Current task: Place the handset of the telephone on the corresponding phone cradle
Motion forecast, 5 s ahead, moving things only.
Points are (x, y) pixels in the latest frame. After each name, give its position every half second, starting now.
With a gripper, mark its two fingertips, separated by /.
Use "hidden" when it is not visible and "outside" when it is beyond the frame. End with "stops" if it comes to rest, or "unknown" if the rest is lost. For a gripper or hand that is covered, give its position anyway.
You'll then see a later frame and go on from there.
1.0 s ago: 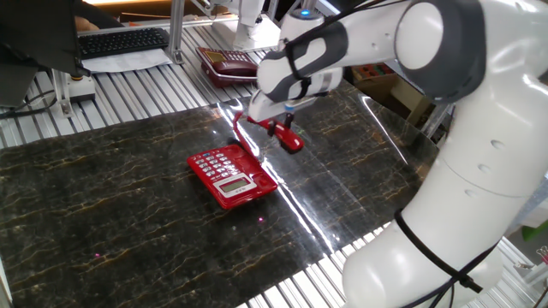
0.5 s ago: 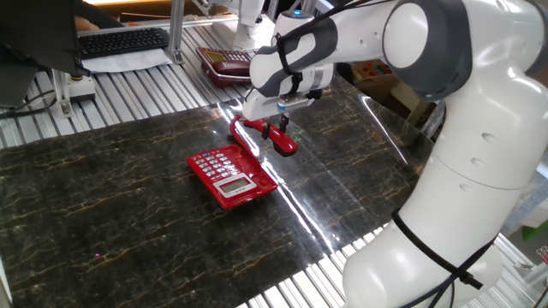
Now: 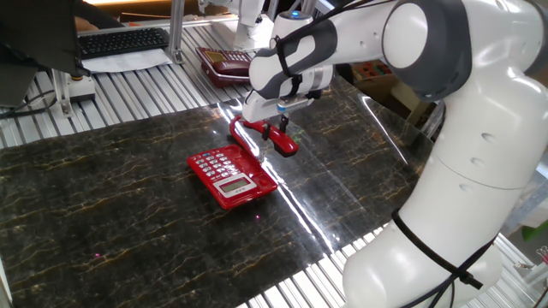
red telephone handset: (271, 134) (263, 139) (253, 151) (253, 158) stops
gripper: (279, 135)/(267, 139) (269, 141)/(257, 146) (260, 156)/(246, 161) stops

